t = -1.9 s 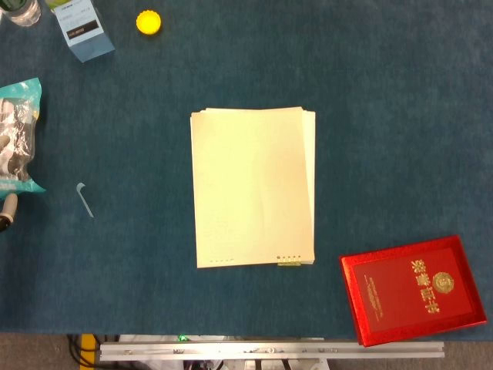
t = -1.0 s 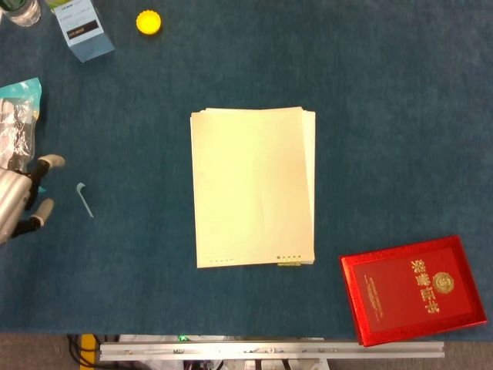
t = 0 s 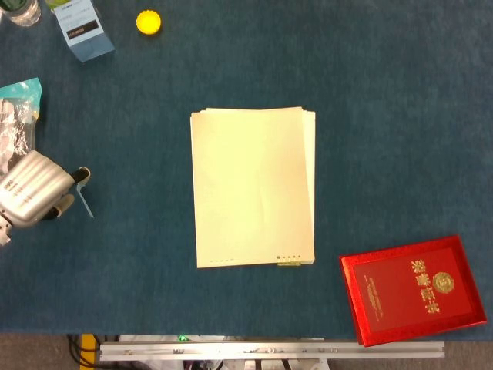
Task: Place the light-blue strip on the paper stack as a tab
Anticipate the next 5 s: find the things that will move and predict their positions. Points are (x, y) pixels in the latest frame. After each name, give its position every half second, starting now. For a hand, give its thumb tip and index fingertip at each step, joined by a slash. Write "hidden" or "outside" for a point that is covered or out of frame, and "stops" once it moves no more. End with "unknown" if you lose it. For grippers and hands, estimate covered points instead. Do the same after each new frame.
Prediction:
light-blue paper strip: (84, 200) (84, 200) (84, 200) (84, 200) (83, 202) (84, 203) (84, 203) (86, 206) (89, 206) (114, 205) (176, 212)
left robot hand: (72, 197)/(85, 181) (74, 204)/(90, 188) (75, 207)/(92, 192) (78, 209)/(92, 194) (78, 210)/(86, 199) (83, 212)/(87, 203) (85, 211)/(86, 203) (88, 209)/(89, 203) (92, 208)/(92, 203) (116, 208)/(117, 202) (179, 217)/(179, 211)

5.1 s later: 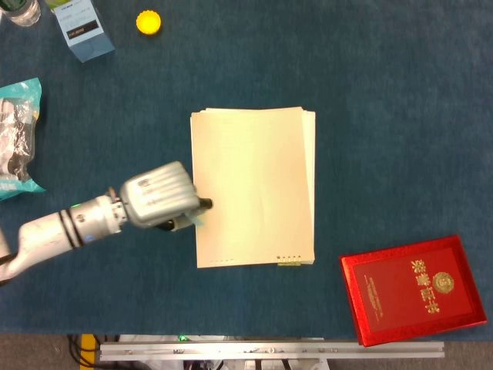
light-blue paper strip: (190, 214) (226, 210) (241, 208) (234, 203) (227, 196) (221, 193) (218, 191) stops
left robot hand: (193, 219)/(193, 214) (227, 214)/(230, 209) (242, 211)/(247, 205) (233, 207)/(247, 198) (221, 200)/(239, 189) (213, 192)/(233, 177) (210, 189)/(231, 172) (202, 173)/(239, 133) (170, 153)/(199, 103) (116, 147)/(130, 88) (93, 146)/(100, 83)
right robot hand: outside outside outside outside outside outside outside outside outside (451, 150)/(421, 129) (376, 168)/(340, 148)

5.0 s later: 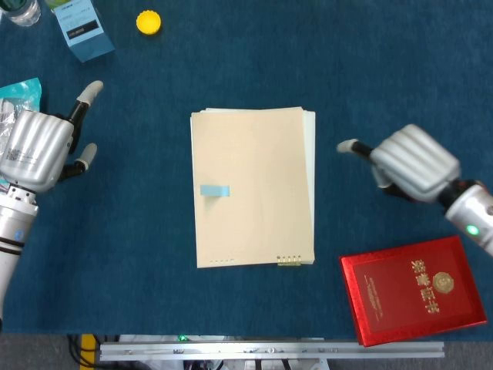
light-blue paper strip: (215, 190) (215, 190) (215, 190) (215, 190) (219, 190) (226, 189) (227, 187) (228, 187) (228, 187) (224, 188) (212, 189)
left robot hand: (93, 146)/(100, 83) (91, 147)/(96, 84) (90, 147)/(94, 83) (86, 146)/(87, 82) (83, 146)/(84, 81) (84, 146)/(84, 82) (85, 146)/(86, 82) (84, 146)/(84, 82) stops
right robot hand: (376, 168)/(340, 148) (322, 172)/(292, 159) (280, 196)/(251, 187) (263, 196)/(235, 188) (254, 197)/(228, 191) (256, 196)/(230, 189) (257, 194)/(230, 185) (257, 195)/(231, 186) (254, 197)/(229, 188) (251, 198)/(226, 188) (248, 197)/(222, 189)

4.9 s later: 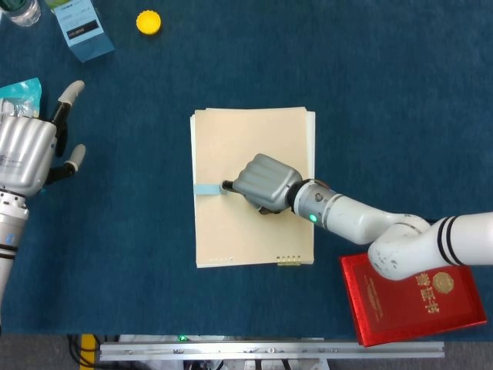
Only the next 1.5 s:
right robot hand: (248, 197)/(223, 190) (246, 195)/(220, 186) (252, 193)/(226, 183) (257, 183)/(230, 170)

